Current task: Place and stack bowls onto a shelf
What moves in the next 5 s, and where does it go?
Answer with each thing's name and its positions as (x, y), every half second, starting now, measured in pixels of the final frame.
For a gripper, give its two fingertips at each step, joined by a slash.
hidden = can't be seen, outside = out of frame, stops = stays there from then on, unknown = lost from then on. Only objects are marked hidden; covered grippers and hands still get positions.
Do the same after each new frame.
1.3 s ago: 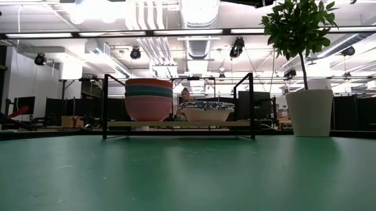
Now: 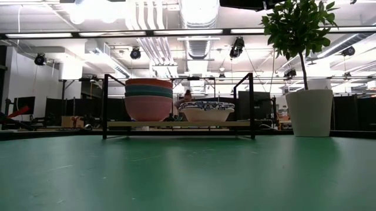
white bowl with blue patterned rim: hidden (5, 87) (81, 38) (174, 35) (199, 61) (204, 80) (204, 93) (205, 97) (205, 100) (206, 103) (207, 107)
robot's left gripper: outside outside (50, 4)/(50, 4) (163, 29)/(163, 29) (197, 56)/(197, 56) (204, 75)/(204, 75) (204, 87)/(204, 88) (198, 78)/(197, 82) (201, 84)/(201, 84) (203, 83)/(203, 83) (202, 91)/(202, 91)
robot's right gripper: (220, 4)/(220, 4) (221, 4)/(221, 4) (241, 3)/(240, 4) outside/(250, 0) outside outside outside stops

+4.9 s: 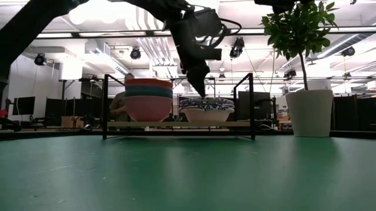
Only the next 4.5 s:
robot's left gripper: (204, 95)/(204, 95) (198, 56)/(198, 56) (139, 25)/(139, 25) (93, 15)/(93, 15) (87, 29)/(87, 29) (89, 44)/(89, 44) (97, 56)/(97, 56) stops
robot's right gripper: outside (266, 9)/(265, 10) (273, 14)/(272, 15) (287, 18)/(286, 19) (301, 25)/(300, 25) (306, 42)/(304, 42) (304, 56)/(303, 56) stops

